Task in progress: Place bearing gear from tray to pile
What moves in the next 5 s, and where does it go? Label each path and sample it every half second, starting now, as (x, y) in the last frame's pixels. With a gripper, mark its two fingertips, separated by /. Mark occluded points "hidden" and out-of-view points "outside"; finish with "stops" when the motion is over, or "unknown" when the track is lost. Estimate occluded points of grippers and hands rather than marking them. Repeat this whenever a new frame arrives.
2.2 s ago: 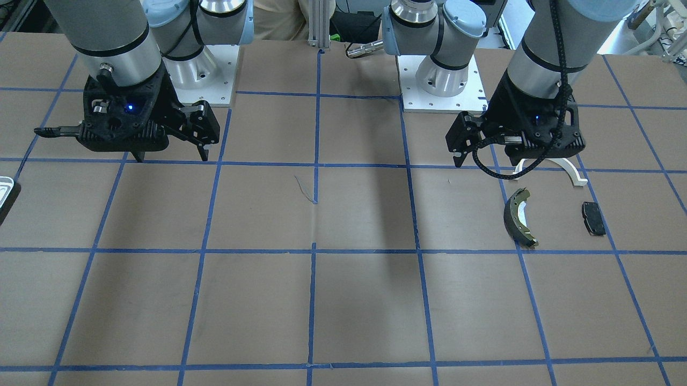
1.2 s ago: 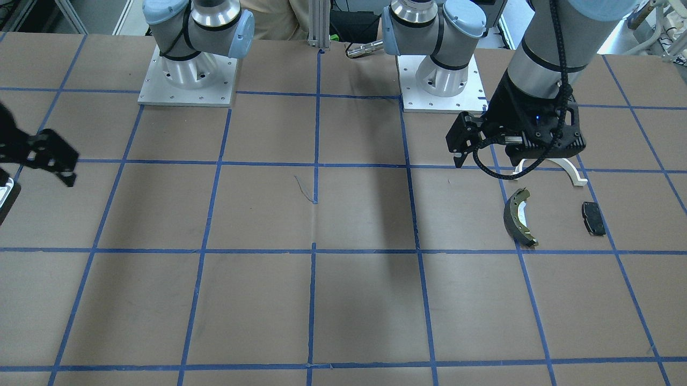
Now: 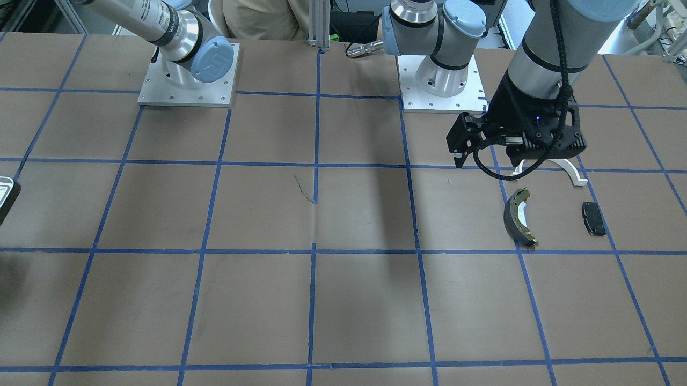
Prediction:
robot's left gripper: (509, 164)/(459, 165) (509, 164)/(458, 165) (508, 164)/(457, 165) (508, 164)/(457, 165) (508, 164)/(457, 165) (507, 166)/(457, 167) (506, 168)/(456, 170) (505, 171)/(455, 172) (499, 173)/(451, 175) (484, 183)/(437, 184) (417, 207)/(373, 206)
robot's right gripper: outside outside outside outside outside (38, 282)/(24, 284) (231, 275)/(219, 275) (330, 239)/(320, 238) (349, 224)/(322, 222) (263, 247)/(219, 245) (88, 247)/(38, 248)

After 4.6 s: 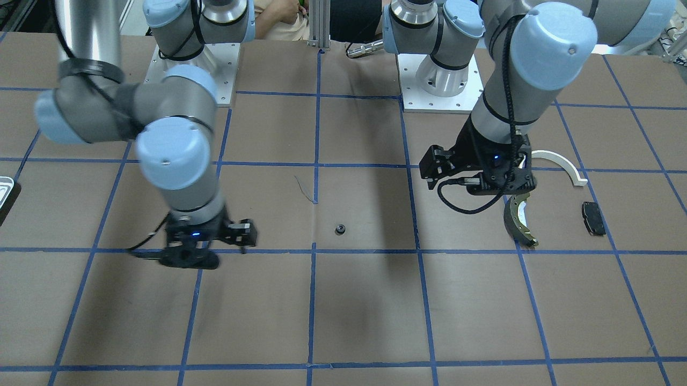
robot's left gripper: (478, 185)/(431, 186) (411, 209)/(367, 208) (376, 222)/(337, 217) (364, 226)/(328, 221) (358, 234)/(328, 230) (352, 235)/(332, 232) (349, 236)/(340, 234) (386, 244)/(375, 242) (498, 245)/(487, 243) (571, 223)/(561, 223) (572, 221)/(563, 221)
robot's right gripper: (244, 249)/(199, 247) (73, 245)/(22, 246) outside outside outside outside outside outside (107, 261)/(95, 263) (280, 235)/(269, 235) (347, 207)/(338, 207)

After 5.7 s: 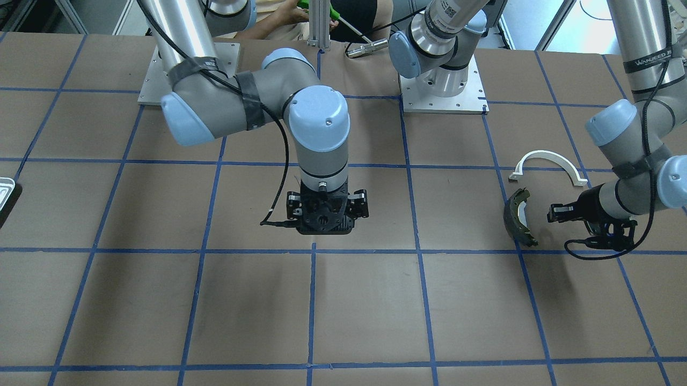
robot's left gripper: (557, 219)/(549, 218) (550, 220)/(541, 220) (576, 224)/(543, 225) (553, 235)/(510, 236) (450, 227)/(405, 226) (392, 227)/(352, 225) (381, 226)/(344, 224) (371, 224)/(335, 221) (366, 226)/(335, 224) (355, 227)/(345, 227) (374, 243)/(364, 242)
robot's right gripper: (347, 223)/(308, 224) (255, 194)/(199, 198) (220, 147)/(163, 153) (207, 157)/(150, 160) (204, 152)/(146, 154) (199, 152)/(141, 153) (190, 152)/(133, 153) (191, 150)/(134, 151) stops

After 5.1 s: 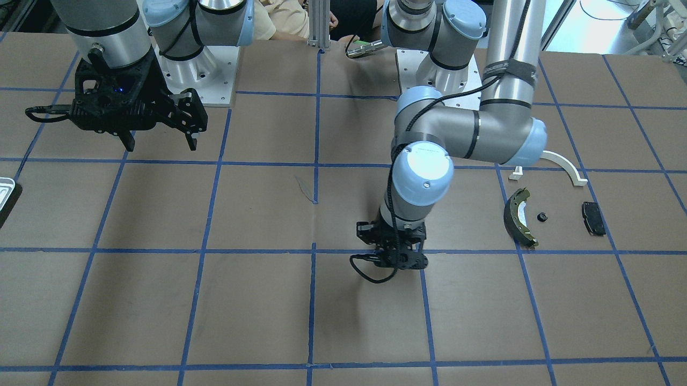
robot's left gripper: (388, 246)/(378, 246) (477, 253)/(466, 253) (563, 237)/(552, 237) (586, 226)/(577, 225) (563, 223)/(554, 222) (553, 218)/(545, 217) (556, 216)/(547, 215) (558, 216)/(546, 215) (584, 215)/(551, 213) (595, 217)/(553, 214) (545, 204)/(498, 202)

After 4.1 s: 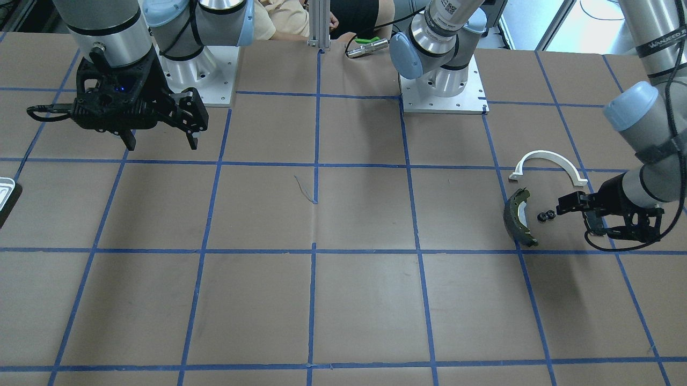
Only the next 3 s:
robot's left gripper: (592, 214)/(557, 211) (581, 216)/(539, 213) (532, 198)/(483, 195) (495, 173)/(445, 166) (485, 167)/(436, 159) (484, 163)/(435, 155) (484, 161)/(435, 152)

